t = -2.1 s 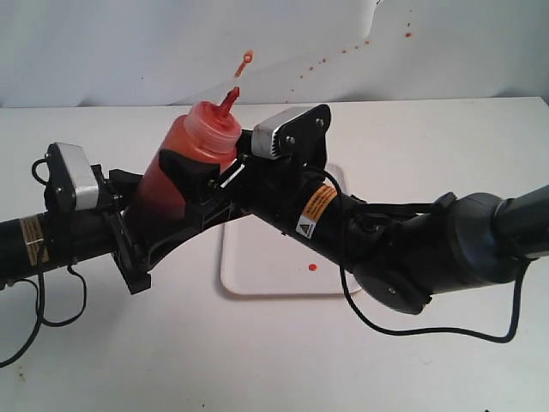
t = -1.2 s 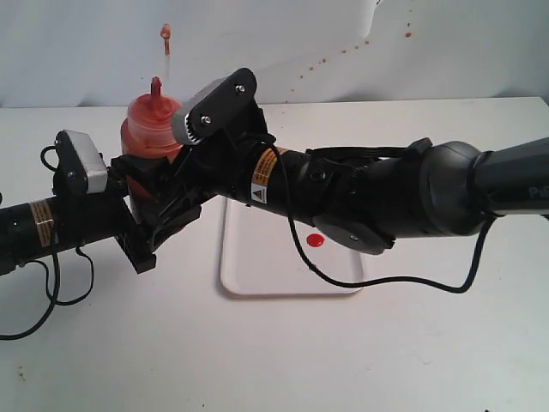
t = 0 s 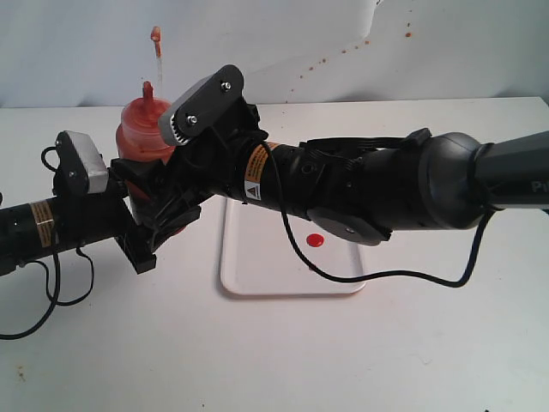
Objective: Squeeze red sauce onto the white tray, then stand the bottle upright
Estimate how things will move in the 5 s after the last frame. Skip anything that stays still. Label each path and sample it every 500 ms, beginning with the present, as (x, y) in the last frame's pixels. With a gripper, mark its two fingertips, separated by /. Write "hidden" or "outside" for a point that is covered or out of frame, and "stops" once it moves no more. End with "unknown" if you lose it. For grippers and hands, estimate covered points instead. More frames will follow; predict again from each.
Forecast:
red sauce squeeze bottle: (153, 164) (153, 164) (157, 166) (164, 157) (168, 144) (172, 143) (174, 138) (184, 139) (186, 142) stops
robot's left gripper: (177, 172)/(200, 209) (176, 171)/(200, 208) (179, 173)/(203, 207) (181, 162)/(207, 188) (184, 147)/(210, 168) (188, 149)/(213, 167) (188, 144)/(213, 162) (200, 144)/(225, 163) (196, 153)/(222, 172) stops
robot's right gripper: (121, 170)/(165, 129) (121, 171)/(164, 130) (122, 183)/(176, 135) (155, 198)/(206, 151) (223, 209)/(254, 184) (317, 279)/(317, 279) (366, 365)/(367, 365) stops

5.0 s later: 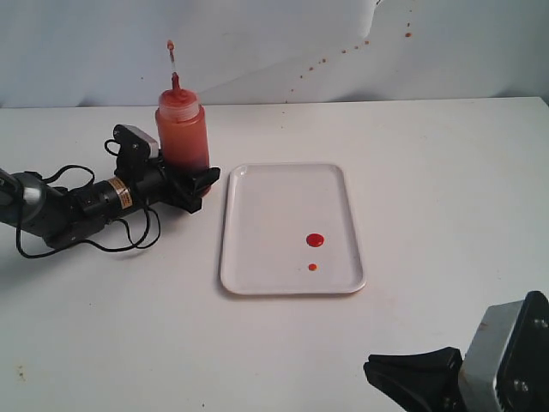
robot's left gripper: (192, 155)/(219, 172) (181, 162)/(221, 185) (187, 161)/(224, 191) (160, 158)/(194, 181) (140, 151)/(162, 173) (142, 152)/(158, 177) (144, 110)/(166, 150) (116, 47)/(133, 94) outside/(45, 82) (34, 106)/(34, 106) (31, 109)/(31, 109)
robot's right gripper: (367, 367)/(367, 367) (367, 367)/(367, 367) (367, 367)/(367, 367) (369, 368)/(369, 368) (369, 368)/(369, 368) (369, 368)/(369, 368) (364, 364)/(364, 364) (361, 269)/(361, 269) (374, 246)/(374, 246) stops

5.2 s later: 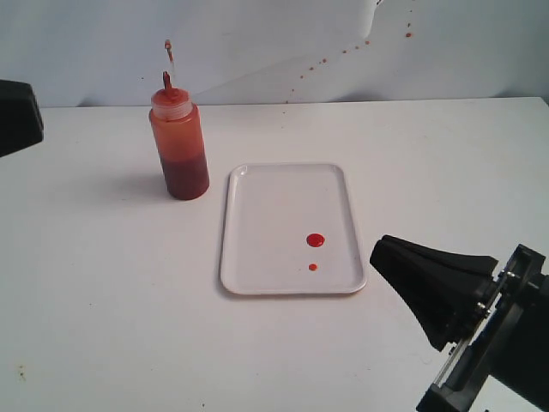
robot's left gripper: (31, 109)/(31, 109) outside outside outside outside outside outside outside outside outside outside

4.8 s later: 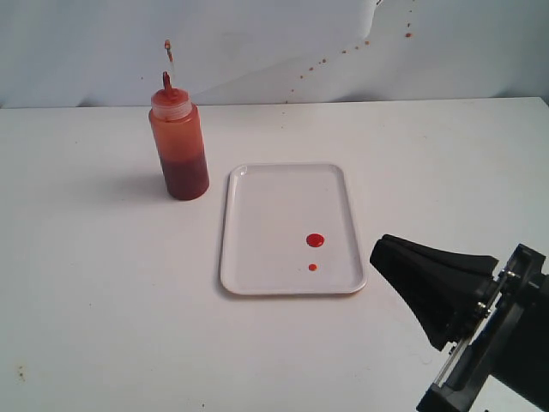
robot's right gripper: (376, 244)/(376, 244) (376, 244)/(376, 244) (376, 244)/(376, 244) (376, 244)/(376, 244) (376, 244)/(376, 244) (376, 244)/(376, 244) (376, 244)/(376, 244) (486, 192)/(486, 192) outside outside outside

